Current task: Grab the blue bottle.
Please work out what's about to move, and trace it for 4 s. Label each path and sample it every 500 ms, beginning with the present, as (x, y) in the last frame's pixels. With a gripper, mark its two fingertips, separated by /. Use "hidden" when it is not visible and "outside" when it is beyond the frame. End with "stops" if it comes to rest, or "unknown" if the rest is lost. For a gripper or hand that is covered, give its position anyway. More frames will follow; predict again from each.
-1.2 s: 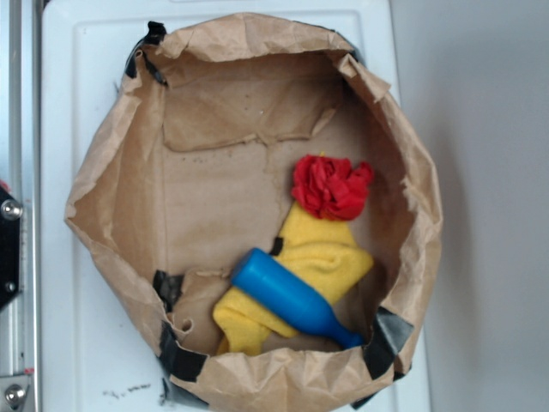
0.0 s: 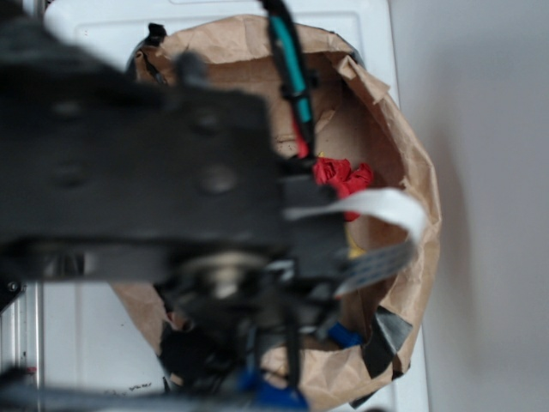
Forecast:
blue plastic bottle: (293, 299) (293, 299) (293, 299) (293, 300) (293, 300) hidden hidden hidden (324, 215)
black robot gripper: (210, 330)/(240, 219) (291, 314)/(321, 207) (296, 322)/(330, 210) (281, 330)/(316, 237) (273, 333)/(306, 259) (275, 329)/(302, 272) (276, 324)/(298, 285) (299, 275)/(318, 228) (313, 245)/(330, 193)

